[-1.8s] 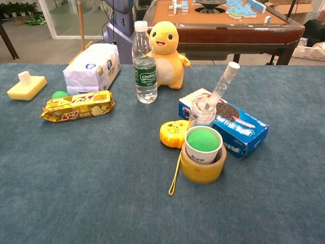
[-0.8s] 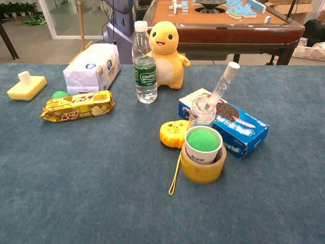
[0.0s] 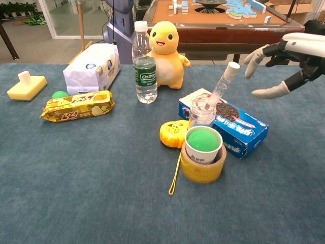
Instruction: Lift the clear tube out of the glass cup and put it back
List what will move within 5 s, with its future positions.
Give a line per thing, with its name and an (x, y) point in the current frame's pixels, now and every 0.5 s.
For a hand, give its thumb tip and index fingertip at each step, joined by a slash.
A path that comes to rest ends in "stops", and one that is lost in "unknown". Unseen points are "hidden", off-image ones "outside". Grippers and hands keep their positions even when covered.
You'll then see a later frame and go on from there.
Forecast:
clear tube with white stopper: (214, 99) (214, 99) (214, 99) (214, 99) (213, 92) (223, 70) (256, 41) (277, 42) (274, 51) (275, 49) (278, 46)
five-fingered robot hand: (253, 94)/(247, 77) (226, 102)/(221, 78) (216, 106)/(213, 92) (213, 107)/(212, 95) (213, 100)/(210, 89) (224, 76)/(221, 66) (259, 42)/(256, 35) (279, 42)/(276, 36) (276, 54)/(272, 47) (277, 53)/(274, 46) (280, 50)/(277, 44)

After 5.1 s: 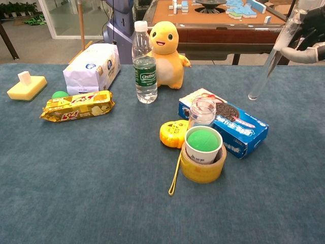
clear tube with white stopper: (280, 46) (280, 48) (275, 50) (281, 47) (272, 51) (276, 50) (250, 41) (229, 47) (215, 60) (210, 75) (208, 89)
five-fingered robot hand: (281, 51)/(278, 44) (281, 54)/(277, 48) (276, 54)/(273, 47) (281, 55)/(277, 48) (274, 55)/(271, 48) (276, 58)/(273, 51) (255, 41)/(252, 35) (233, 48)/(229, 42) (216, 63)/(214, 57) (211, 81)/(209, 74) (210, 95)/(208, 80)

